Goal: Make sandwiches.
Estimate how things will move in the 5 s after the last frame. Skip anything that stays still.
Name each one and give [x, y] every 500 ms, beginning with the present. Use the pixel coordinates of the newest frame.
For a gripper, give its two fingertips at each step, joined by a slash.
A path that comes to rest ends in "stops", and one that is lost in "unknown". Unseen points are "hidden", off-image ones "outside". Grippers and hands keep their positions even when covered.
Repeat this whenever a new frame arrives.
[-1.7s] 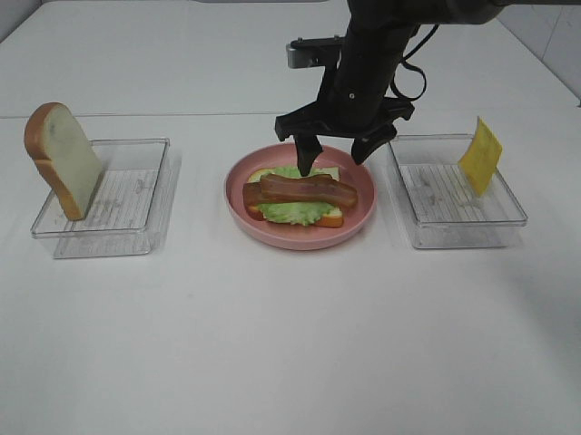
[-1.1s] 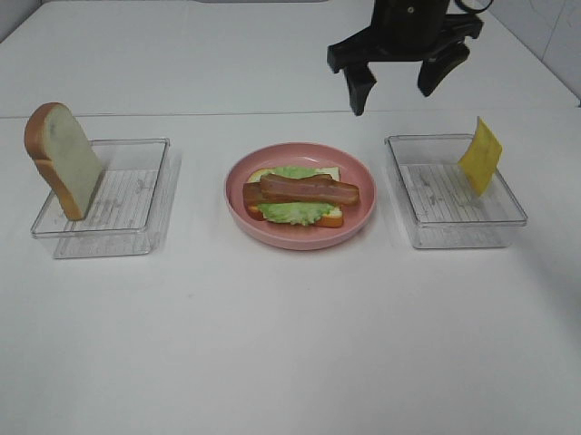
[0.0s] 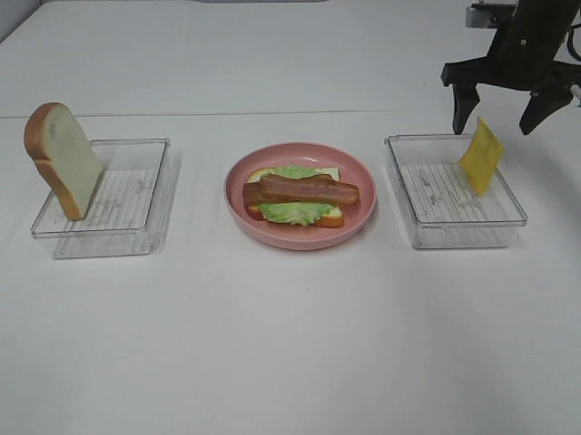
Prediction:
yellow cheese slice: [480, 156] [480, 156] [480, 156] [480, 156] [480, 155] [432, 123] [372, 82] [304, 130] [284, 160] [288, 177] [292, 184]
right gripper: [458, 134]/[526, 134] [456, 146]/[514, 146] [455, 158]/[503, 158] [468, 157]/[499, 151] [488, 156]/[501, 148] [442, 123]/[448, 116] [379, 82]/[381, 77] [308, 129]/[312, 126] [288, 160]/[293, 158] [285, 170]/[309, 173] [310, 155]/[360, 159]

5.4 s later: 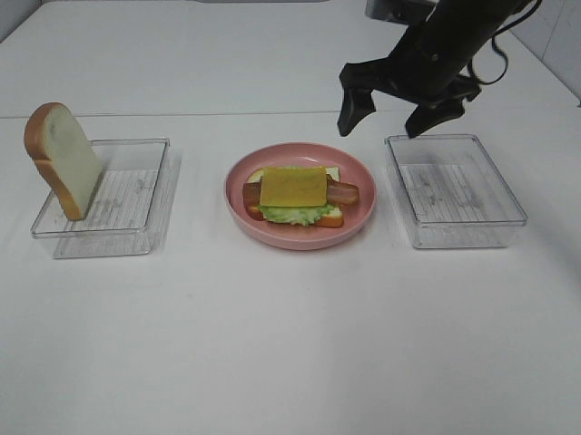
right gripper: [343, 136]/[410, 137] [433, 135]/[509, 136] [525, 151]/[569, 152] outside outside outside outside outside outside outside outside

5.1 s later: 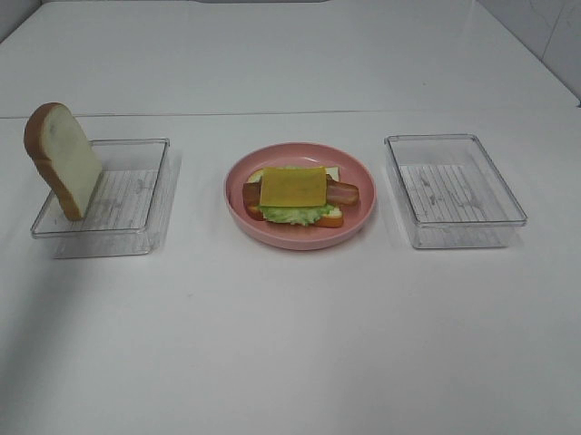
white bread slice: [64, 160] [64, 160] [64, 160] [66, 160] [68, 160] [86, 119] [147, 77] [236, 124] [307, 162] [304, 167] [300, 175]
left gripper: outside [0, 110]/[32, 109] [4, 132]/[89, 132] [33, 143]/[84, 146] [48, 145]/[72, 150] [62, 104]/[85, 106] [120, 63]/[142, 60] [211, 116]/[232, 110] [281, 159]/[306, 149] [270, 166]/[314, 144] [232, 152]/[294, 132]

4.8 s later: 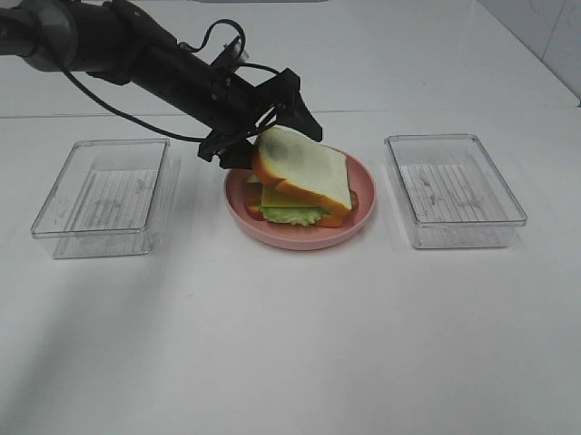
white bread slice: [302, 170] [296, 182] stops
left gripper: [263, 170]/[320, 141] [184, 125]/[256, 118] [25, 56]/[105, 56] [2, 62]/[82, 55] outside outside outside outside outside outside outside

